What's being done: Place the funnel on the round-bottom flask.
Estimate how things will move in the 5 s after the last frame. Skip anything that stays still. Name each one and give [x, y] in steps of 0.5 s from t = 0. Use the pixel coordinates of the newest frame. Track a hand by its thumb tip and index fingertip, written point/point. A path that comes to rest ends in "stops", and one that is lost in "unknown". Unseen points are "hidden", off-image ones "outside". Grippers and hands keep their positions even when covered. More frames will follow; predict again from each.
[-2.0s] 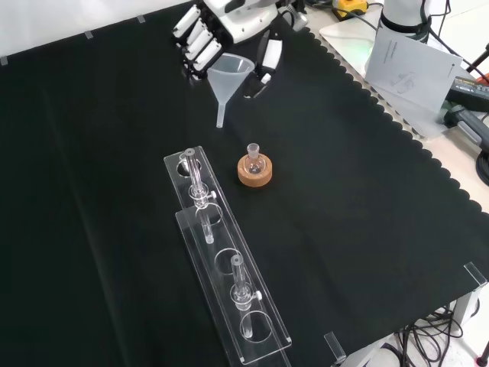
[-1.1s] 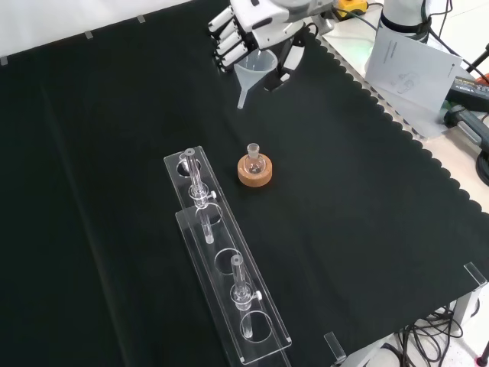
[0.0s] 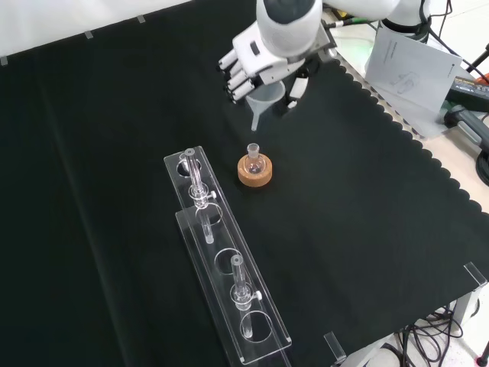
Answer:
translucent plastic funnel: [264, 98] [269, 112] [264, 107] [261, 116] [263, 115] [255, 112] [257, 110] [256, 109] [260, 115] [264, 124] [261, 120]
white five-fingered robot hand: [280, 113]/[236, 103] [283, 127]/[241, 119] [278, 122]/[237, 114] [277, 129]/[234, 123] [278, 127]/[236, 122] [271, 126]/[228, 118] [273, 124]/[231, 117] [271, 122]/[229, 117] [276, 128]/[233, 123] [280, 136]/[238, 131] [278, 133]/[235, 127]

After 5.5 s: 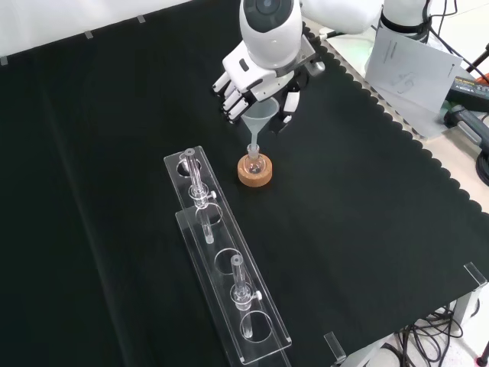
translucent plastic funnel: [259, 116] [260, 118] [258, 118] [258, 122] [259, 127] [260, 129] [260, 131] [259, 133] [257, 134] stops
white five-fingered robot hand: [276, 130]/[232, 123] [277, 131]/[232, 125] [276, 131]/[231, 125] [276, 135]/[232, 130] [276, 139]/[233, 135] [278, 141]/[234, 138] [278, 143]/[234, 140] [276, 145]/[232, 143] [275, 146]/[230, 145] [283, 150]/[220, 145] [286, 143]/[214, 135]

